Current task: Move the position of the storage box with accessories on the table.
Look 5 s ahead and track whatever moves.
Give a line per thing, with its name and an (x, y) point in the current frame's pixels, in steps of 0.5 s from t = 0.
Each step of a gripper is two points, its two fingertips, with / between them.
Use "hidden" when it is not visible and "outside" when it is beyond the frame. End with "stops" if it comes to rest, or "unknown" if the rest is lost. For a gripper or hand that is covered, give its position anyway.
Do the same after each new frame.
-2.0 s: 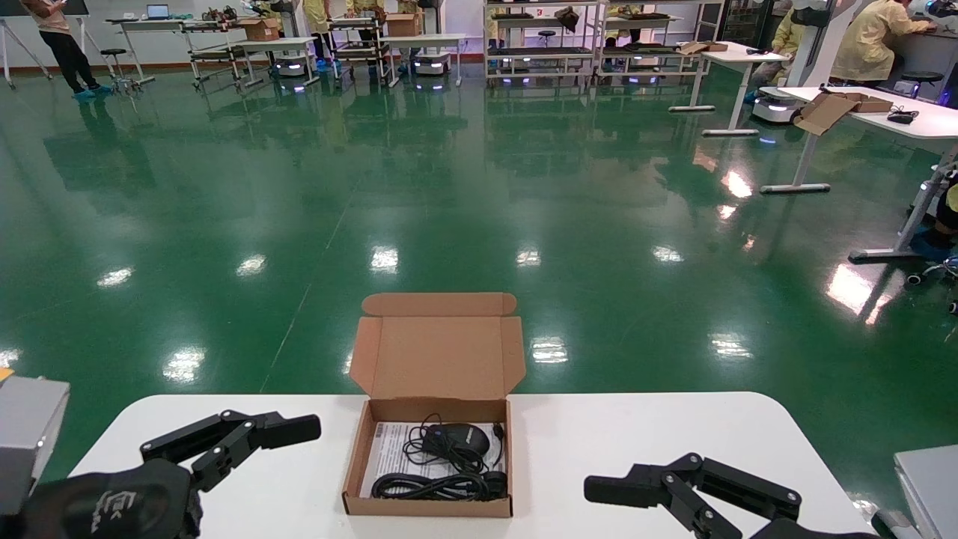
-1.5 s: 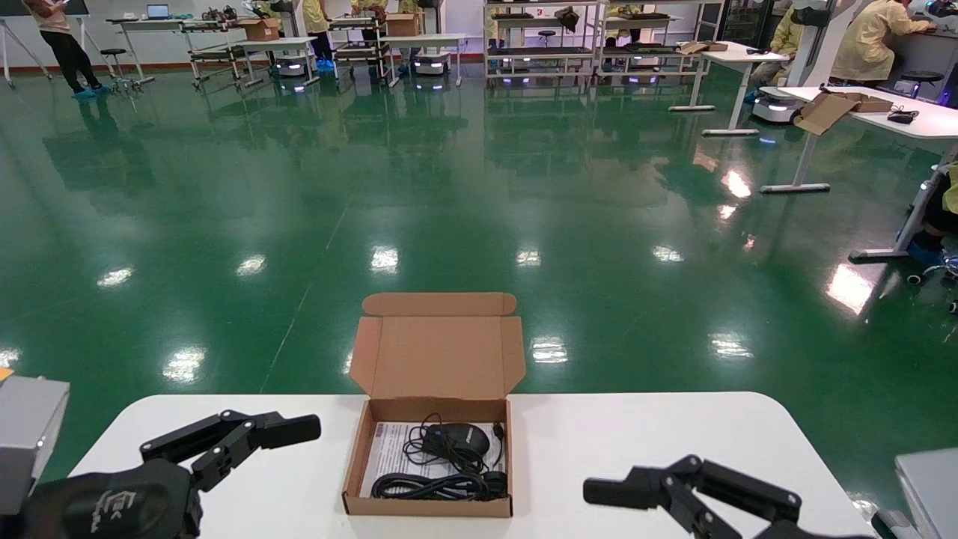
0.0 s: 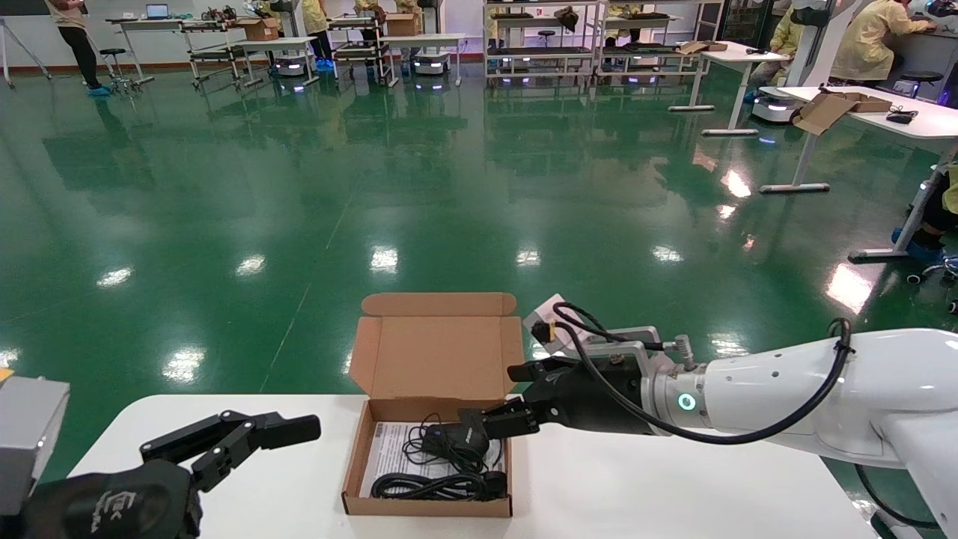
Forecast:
open cardboard box with accessories: (433, 409) (433, 409) (433, 409) (433, 409) (433, 409) (431, 410) (428, 412) (425, 415) (445, 377) (525, 300) (636, 257)
robot's right gripper: (490, 411)/(529, 383) (540, 372)/(582, 384) (526, 405)/(571, 419) (497, 449)/(544, 459) (497, 463)/(546, 468) (497, 476)/(543, 479) (503, 481)/(535, 484) (519, 481)/(531, 482) (536, 452)/(539, 452) (602, 369)/(604, 369) (728, 318)/(731, 318)

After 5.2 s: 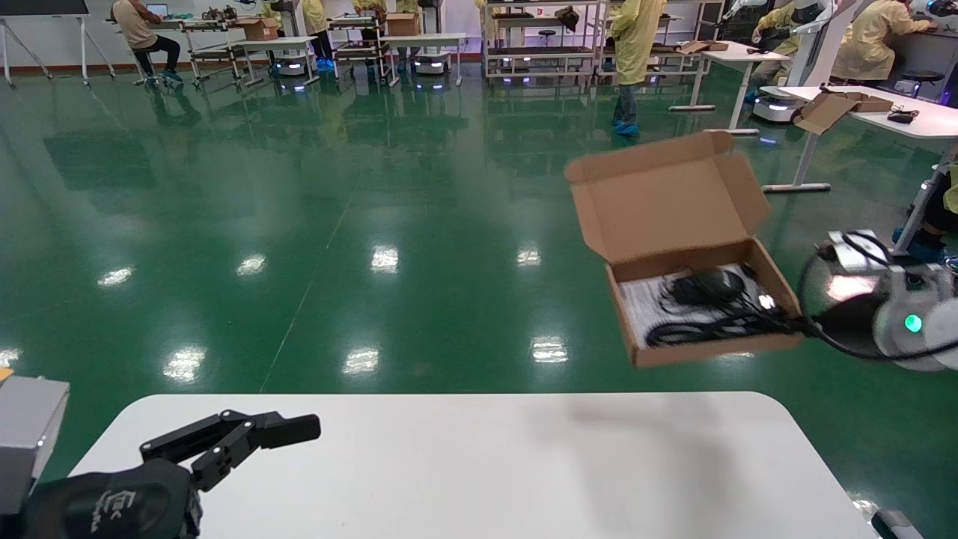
open cardboard box with accessories: (686, 252) (702, 310) (708, 351) (714, 384) (723, 389) (732, 395) stops
robot's right gripper: (774, 331)/(778, 331) (829, 403)/(832, 402) (822, 455)/(825, 455) (828, 460)/(832, 459) (842, 467)/(845, 467) (848, 474)/(852, 474) (847, 467)/(857, 465) (812, 413)/(843, 409) (703, 309)/(742, 322) (664, 262)/(695, 291) (625, 289)/(655, 305)

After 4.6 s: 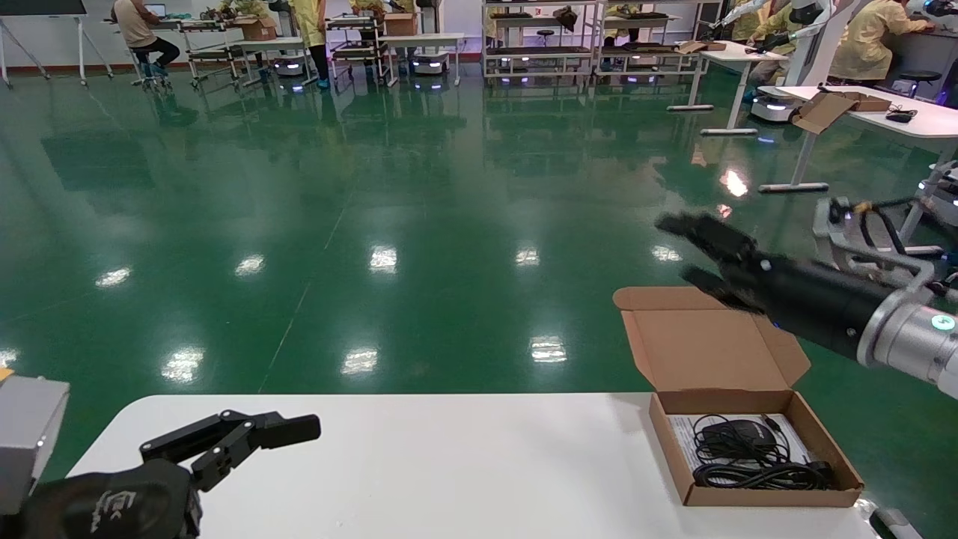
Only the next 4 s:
robot's right gripper: (658, 268)/(689, 295) (618, 296)/(648, 308) (595, 351)/(621, 335) (589, 484)/(605, 407) outside outside outside outside/(602, 538) outside/(602, 538)

